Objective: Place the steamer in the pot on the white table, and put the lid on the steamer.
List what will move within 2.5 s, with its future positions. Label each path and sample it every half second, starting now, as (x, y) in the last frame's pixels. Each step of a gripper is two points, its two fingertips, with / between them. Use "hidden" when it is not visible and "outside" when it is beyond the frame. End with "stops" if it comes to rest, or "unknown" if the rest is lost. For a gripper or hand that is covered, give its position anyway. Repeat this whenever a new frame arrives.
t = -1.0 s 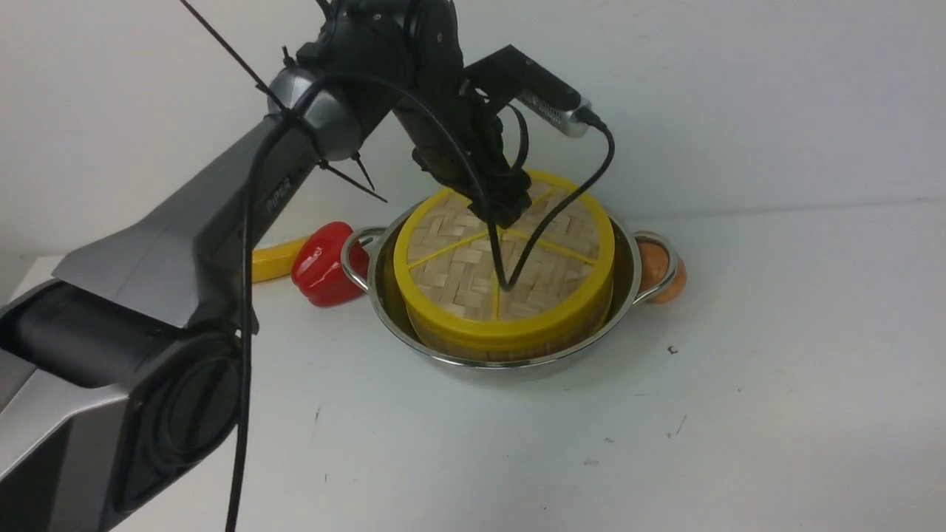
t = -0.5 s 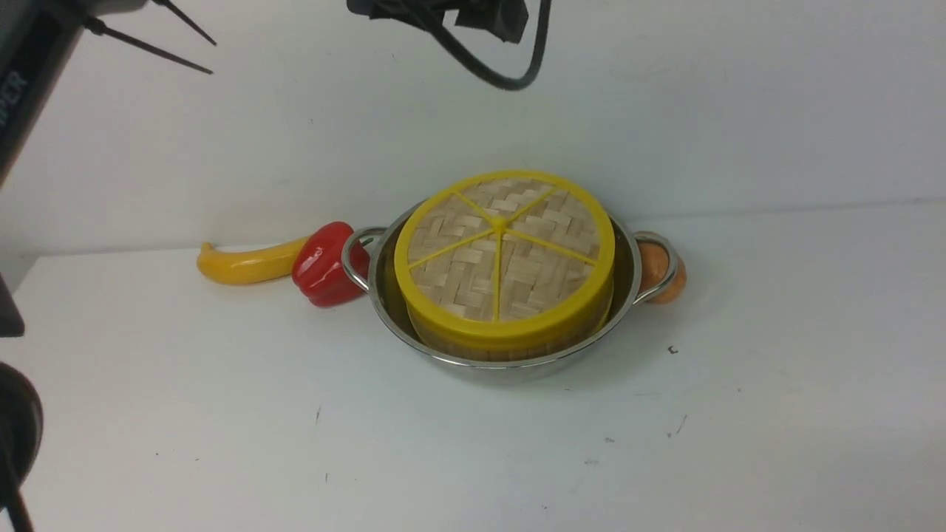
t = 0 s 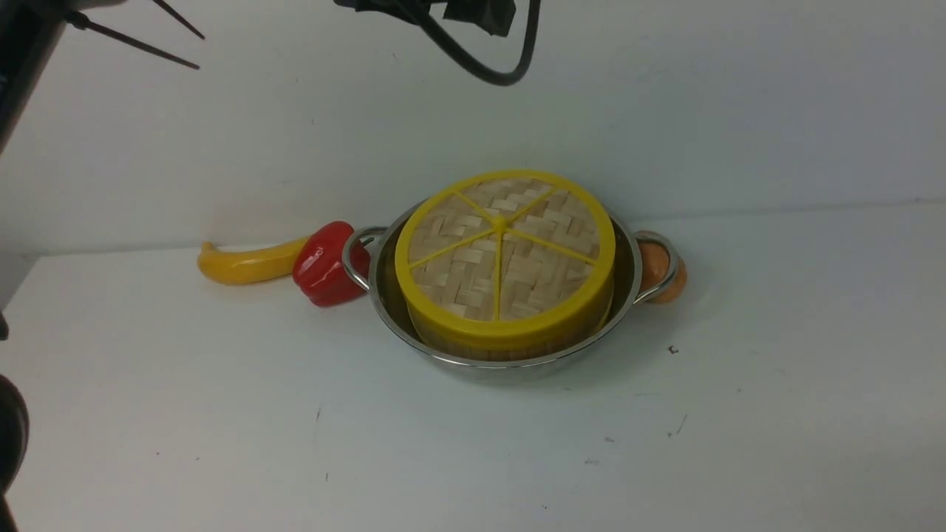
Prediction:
robot's left gripper: outside (241, 117)/(319, 137) (84, 499)/(169, 515) outside stops

